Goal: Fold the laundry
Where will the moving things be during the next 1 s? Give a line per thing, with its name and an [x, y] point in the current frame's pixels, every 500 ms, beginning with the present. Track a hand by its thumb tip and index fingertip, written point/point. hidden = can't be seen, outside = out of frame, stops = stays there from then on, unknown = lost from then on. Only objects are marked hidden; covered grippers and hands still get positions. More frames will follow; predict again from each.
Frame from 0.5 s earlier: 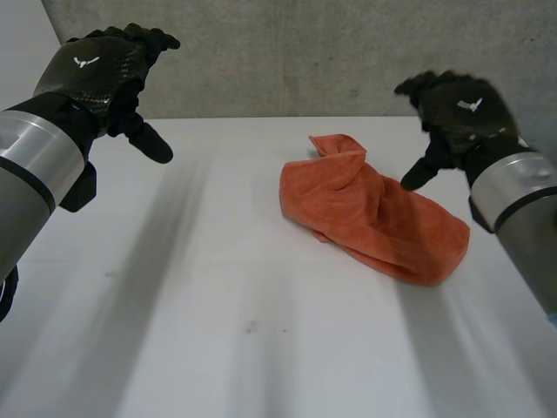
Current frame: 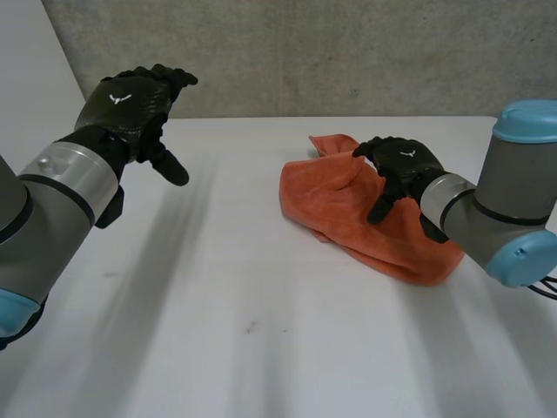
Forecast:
orange towel: [369, 213] [367, 214] [352, 192]
left robot hand: [184, 180]/[195, 81] [188, 190]/[200, 93] [202, 205]/[215, 120]
right robot hand: [372, 219]/[354, 154] [347, 205]/[340, 179] [352, 144]/[343, 129]

